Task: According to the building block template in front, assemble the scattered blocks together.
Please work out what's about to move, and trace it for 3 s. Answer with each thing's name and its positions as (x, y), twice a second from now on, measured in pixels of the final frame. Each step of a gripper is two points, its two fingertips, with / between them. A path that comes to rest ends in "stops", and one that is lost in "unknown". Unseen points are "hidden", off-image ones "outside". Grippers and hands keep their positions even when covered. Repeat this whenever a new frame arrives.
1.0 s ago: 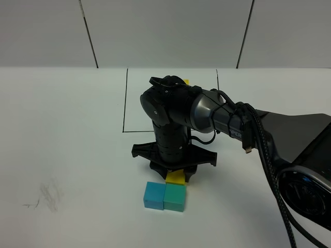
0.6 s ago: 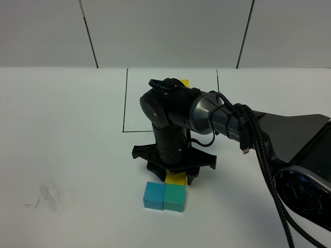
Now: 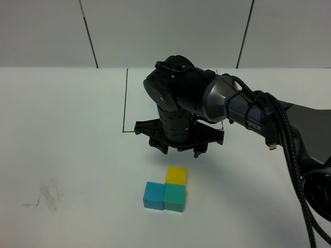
black robot gripper: (165, 153)/(196, 157) (218, 95)/(248, 92) (312, 22)/(330, 10) outside outside outside outside

